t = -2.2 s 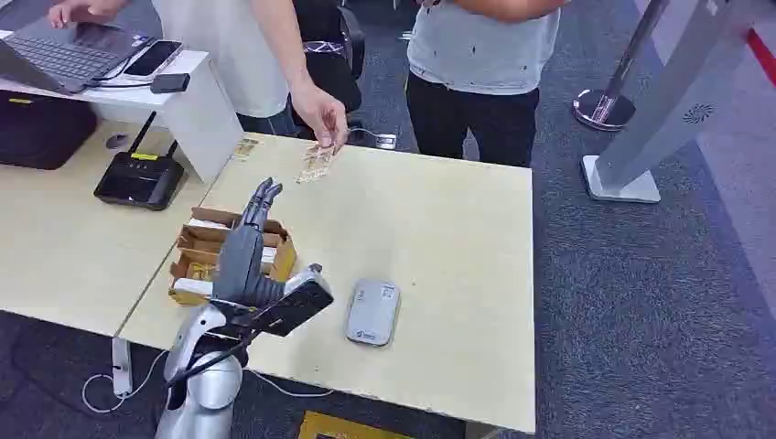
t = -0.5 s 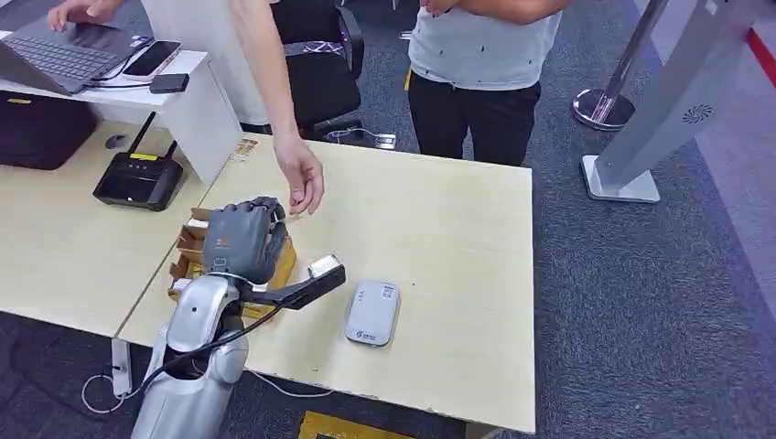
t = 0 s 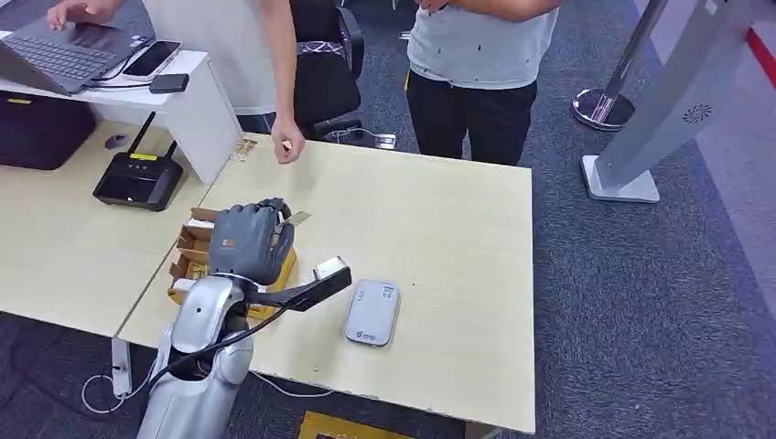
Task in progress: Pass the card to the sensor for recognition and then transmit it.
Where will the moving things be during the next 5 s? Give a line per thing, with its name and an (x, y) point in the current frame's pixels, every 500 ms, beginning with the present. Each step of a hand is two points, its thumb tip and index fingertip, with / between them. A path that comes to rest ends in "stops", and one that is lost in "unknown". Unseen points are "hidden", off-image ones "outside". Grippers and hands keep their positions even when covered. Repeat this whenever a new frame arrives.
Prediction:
small patterned card: (289, 223) (307, 244) (331, 262) (357, 280) (368, 293) (369, 302) (339, 262) (310, 222) (282, 186) (255, 156) (234, 132)
robot hand: (289, 226)/(286, 213) (308, 244)/(304, 232) (332, 263)/(330, 251) (358, 282)/(356, 269) (368, 295)/(367, 281) (370, 304)/(370, 290) (342, 264)/(340, 250) (314, 224)/(311, 211) (286, 189)/(282, 175) (259, 160)/(254, 146) (239, 137)/(234, 122)
operator's right-side hand: (281, 158)/(289, 159) (257, 103)/(263, 105) (241, 101)/(247, 106) (240, 94)/(246, 98) (236, 95)/(242, 98) (230, 95)/(236, 98) (230, 96)/(236, 99) (230, 96)/(236, 100) (231, 103)/(238, 109) (234, 118)/(241, 130) (239, 131)/(246, 145)
operator's left-side hand: (89, 11)/(59, 27) (92, 7)/(68, 22) (95, 9)/(77, 20) (85, 14)/(65, 29) (69, 16)/(42, 35) (64, 19)/(39, 38) stops

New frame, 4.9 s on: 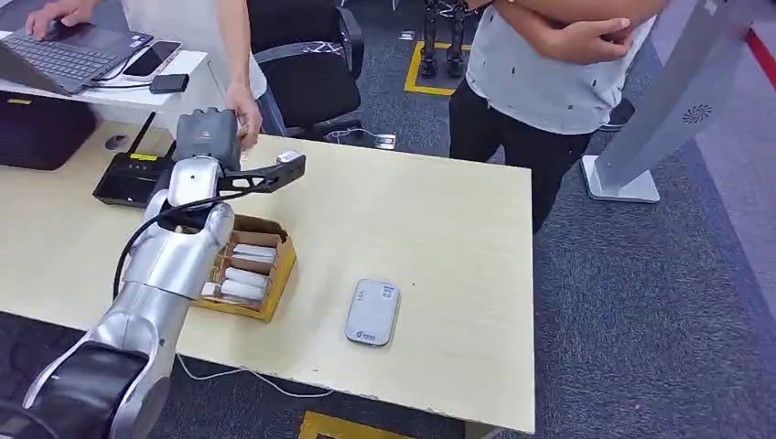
small patterned card: (234, 132) hidden (257, 126) hidden (241, 150) stops
robot hand: (238, 137)/(232, 122) (252, 139)/(243, 110) (275, 141)/(255, 84) (303, 143)/(268, 75) (321, 220)/(306, 149) (311, 286)/(311, 212) (282, 314)/(287, 241) (253, 342)/(262, 269) (227, 352)/(234, 276) (219, 350)/(223, 275) (224, 349)/(227, 275)
operator's right-side hand: (236, 130)/(244, 147) (248, 129)/(253, 141) (257, 122)/(257, 137) (253, 108)/(261, 121) (245, 124)/(256, 135) (240, 128)/(251, 136) (239, 119)/(248, 126) (237, 110)/(245, 116) (235, 105)/(242, 110) (235, 103)/(242, 108) (238, 99)/(245, 104)
bystander's right-side hand: (629, 22)/(630, 45) (651, 40)/(650, 66) (664, 49)/(663, 75) (652, 47)/(654, 73) (643, 46)/(645, 71) (648, 46)/(650, 70) (660, 46)/(662, 70) (673, 46)/(674, 70) (683, 45)/(683, 69) (689, 45)/(687, 70) (691, 46)/(689, 73)
bystander's left-side hand: outside (492, 4)/(495, 15) (503, 4)/(506, 16) (494, 5)/(499, 17) (488, 5)/(493, 17) (489, 5)/(494, 18) (495, 6)/(499, 20) (500, 7)/(505, 21) (502, 6)/(507, 21) stops

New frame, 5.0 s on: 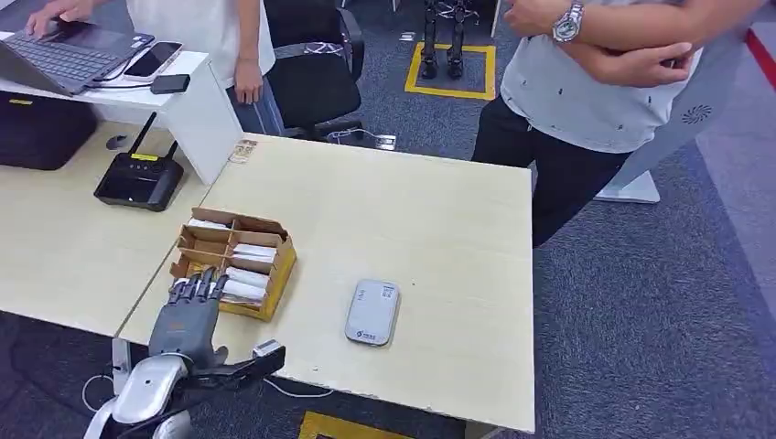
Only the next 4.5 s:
robot hand: (224, 349)/(227, 275) (219, 343)/(216, 271) (222, 335)/(220, 264) (235, 321)/(235, 255) (239, 308)/(240, 263) (244, 295)/(245, 271) (244, 273)/(247, 257) (245, 245)/(249, 233) (236, 214)/(241, 204) (236, 174)/(242, 165)
operator's right-side hand: (238, 99)/(245, 104) (249, 102)/(256, 107) (262, 109)/(268, 114) (263, 113)/(269, 118) (262, 114)/(268, 119) (261, 115)/(267, 120) (263, 122)/(268, 128) (265, 132)/(267, 139) (228, 152)/(249, 177) (209, 158)/(235, 186)
operator's left-side hand: (64, 18)/(39, 35) (102, 17)/(92, 34) (115, 24)/(97, 40) (107, 20)/(93, 39) (97, 18)/(81, 36) (87, 15)/(68, 32) stops

